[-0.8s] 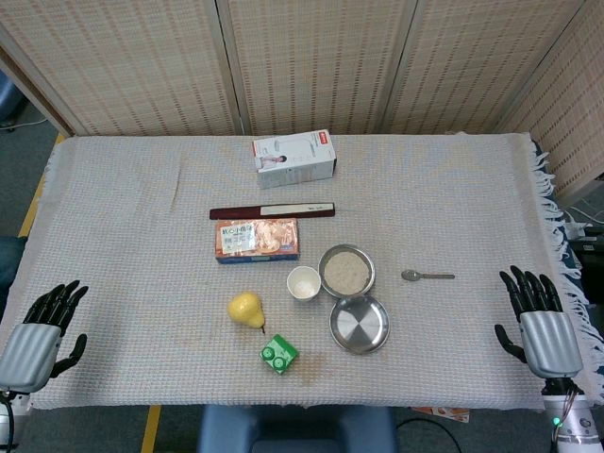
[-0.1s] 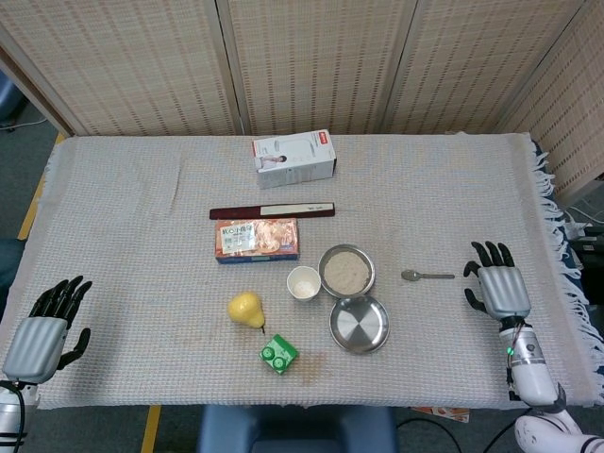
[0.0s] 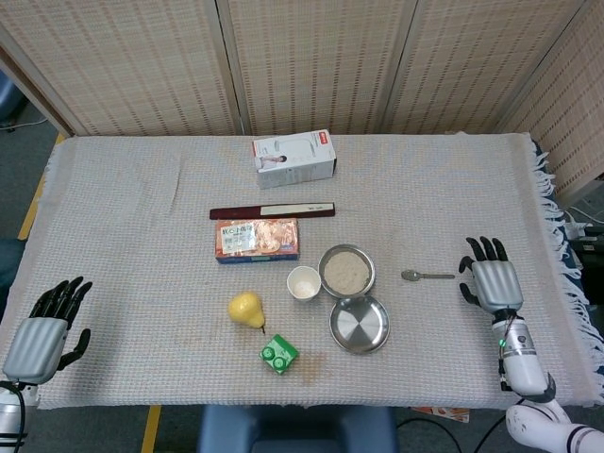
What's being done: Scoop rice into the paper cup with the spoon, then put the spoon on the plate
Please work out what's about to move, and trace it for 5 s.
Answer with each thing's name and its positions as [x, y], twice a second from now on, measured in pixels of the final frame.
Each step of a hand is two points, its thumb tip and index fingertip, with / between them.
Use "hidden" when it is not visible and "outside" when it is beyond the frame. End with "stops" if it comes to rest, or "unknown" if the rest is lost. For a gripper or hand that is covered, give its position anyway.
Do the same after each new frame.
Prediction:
small metal spoon: [427, 276] [427, 276] [427, 276] [427, 276] [427, 276] [424, 272] [399, 256] [375, 252] [363, 258] [361, 263] [369, 264]
right robot hand: [462, 285]/[461, 271] [443, 281]/[442, 270] [431, 280]/[429, 270] [429, 280]/[428, 272] [429, 280]/[428, 273] [427, 276]/[426, 268] [401, 261]/[396, 250] [374, 256]/[363, 247] [363, 261]/[349, 252] [361, 266]/[348, 255] [367, 268]/[358, 254]

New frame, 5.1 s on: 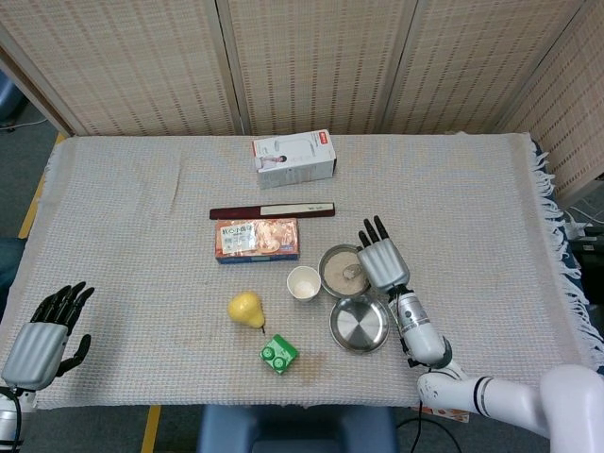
small metal spoon: [371, 264] [369, 263] [354, 257] [331, 261] [316, 265] [313, 265] [312, 267] [334, 266] [362, 300] [367, 318] [362, 317]
right robot hand: [369, 268]/[361, 254] [368, 267]/[359, 253] [352, 263]/[342, 245] [330, 266]/[316, 252] [320, 269]/[300, 259] [317, 268]/[306, 263] [316, 270]/[309, 266] [335, 270]/[319, 263] [363, 303]/[351, 291] [371, 322]/[362, 304] [396, 325]/[381, 288]

